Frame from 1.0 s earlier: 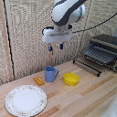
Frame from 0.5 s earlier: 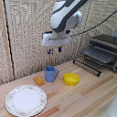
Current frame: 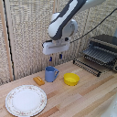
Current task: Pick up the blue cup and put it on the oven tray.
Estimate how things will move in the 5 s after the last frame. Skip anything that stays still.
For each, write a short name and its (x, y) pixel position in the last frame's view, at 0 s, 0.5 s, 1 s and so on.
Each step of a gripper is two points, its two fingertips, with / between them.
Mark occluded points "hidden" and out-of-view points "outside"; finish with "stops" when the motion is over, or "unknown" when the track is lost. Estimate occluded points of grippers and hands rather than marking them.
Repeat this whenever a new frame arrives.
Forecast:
blue cup: (51, 74) (51, 74) (51, 74) (51, 74) (51, 73) (50, 68) (51, 57) (56, 45) (67, 32) (80, 29) (90, 33)
gripper: (60, 59)/(52, 60) (59, 65)/(51, 68) (58, 69)/(51, 72) (59, 71)/(51, 74) (55, 72)/(53, 73) (55, 65)/(54, 65) (55, 56)/(55, 56) (60, 45)/(59, 45) (72, 32)/(72, 32) (86, 29)/(85, 29) (97, 33)/(96, 33)

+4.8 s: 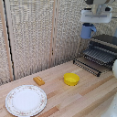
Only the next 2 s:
blue cup: (87, 31) (95, 37) (96, 42) (97, 47) (98, 51)
gripper: (93, 31)/(92, 31) (102, 36)/(101, 36) (105, 43)/(105, 43) (106, 50)/(105, 50) (105, 49)/(105, 49)

